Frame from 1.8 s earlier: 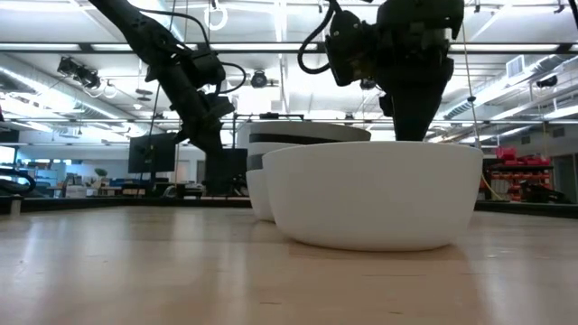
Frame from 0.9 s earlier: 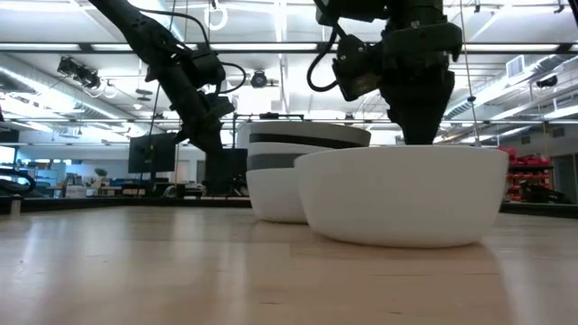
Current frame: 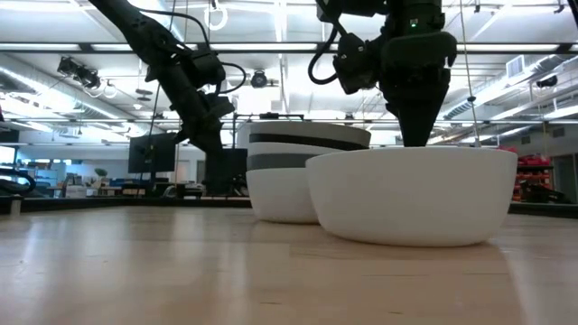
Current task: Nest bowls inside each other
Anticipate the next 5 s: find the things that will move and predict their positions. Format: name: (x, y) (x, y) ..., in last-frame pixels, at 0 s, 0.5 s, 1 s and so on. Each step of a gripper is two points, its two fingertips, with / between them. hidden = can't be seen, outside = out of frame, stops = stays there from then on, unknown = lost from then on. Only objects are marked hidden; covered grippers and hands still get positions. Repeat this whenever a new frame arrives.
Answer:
white bowl: (412, 196) (418, 196) (424, 196) (440, 196) (454, 178) (417, 85) (346, 39) (310, 56) (309, 94) (306, 120) (300, 119)
stack of white, grey and black bowls: (308, 172) (308, 172) (308, 172) (308, 172) (308, 172) (308, 172) (308, 172) (308, 172) (308, 172) (305, 172) (296, 168)
robot's right gripper: (416, 160)/(416, 161) (418, 173)/(417, 173) (420, 195)/(419, 196) (429, 204)/(428, 204) (442, 192)/(442, 192) (407, 108)/(407, 108) (348, 68)/(348, 69) (328, 75)/(328, 75) (328, 109)/(328, 109) (325, 138)/(325, 138) (319, 150)/(319, 150)

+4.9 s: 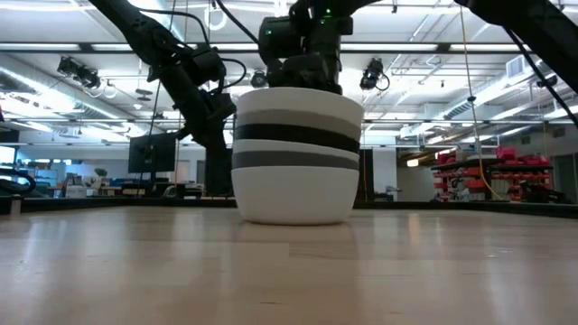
robot's left gripper: (226, 157)/(227, 157) (226, 157)/(227, 157) (226, 157)/(227, 156) (229, 154)/(230, 154) (232, 154)/(234, 153) (264, 118)/(265, 114) (260, 98)/(260, 93) (263, 100)/(263, 96) (261, 88)/(260, 83) (258, 121)/(259, 117) (257, 124)/(258, 121)
robot's right gripper: (316, 146)/(316, 146) (316, 151)/(317, 152) (316, 129)/(318, 131) (313, 120)/(316, 123) (312, 119)/(316, 122) (311, 111)/(315, 115) (311, 111)/(314, 115) (306, 110)/(309, 115) (303, 119)/(306, 123) (302, 119)/(305, 123) (317, 109)/(319, 113)

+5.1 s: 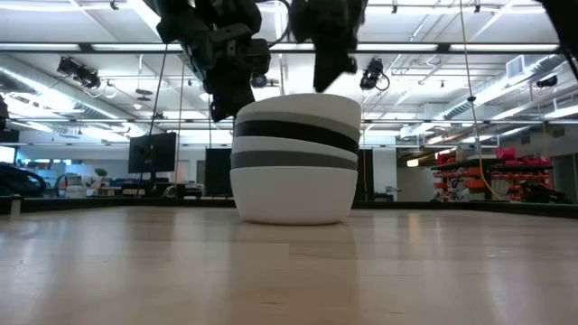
white bowl: (299, 125) (294, 125) (294, 125) (293, 122) (290, 116) (288, 114) (288, 126) (288, 134) stops
robot's left gripper: (257, 125)/(258, 122) (257, 127)/(258, 124) (257, 128)/(258, 125) (255, 129)/(256, 125) (252, 131)/(252, 128) (256, 129)/(257, 126) (259, 132)/(261, 129) (257, 134)/(259, 132) (257, 93)/(259, 91) (235, 12)/(236, 8) outside
robot's right gripper: (317, 90)/(320, 94) (318, 63)/(318, 64) (325, 103)/(325, 103) (326, 120)/(326, 120) (318, 126)/(318, 126) (306, 94)/(306, 94) (311, 99)/(311, 99) (305, 90)/(305, 90) (323, 53)/(323, 53) outside outside

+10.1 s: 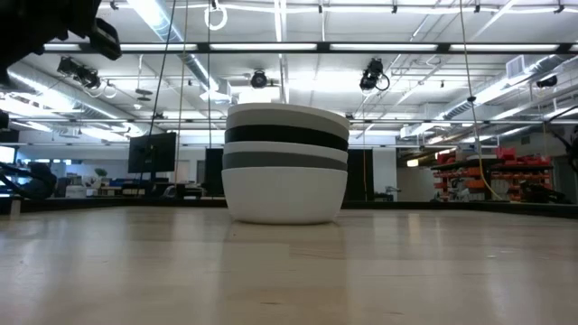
robot's left gripper: outside outside (139, 46)/(135, 41) (148, 70)/(145, 66) (152, 85)/(150, 82) (153, 88)/(150, 85) (153, 83)/(151, 80) stops
robot's right gripper: outside outside outside outside (509, 42)/(506, 44) (492, 52)/(489, 53) stops

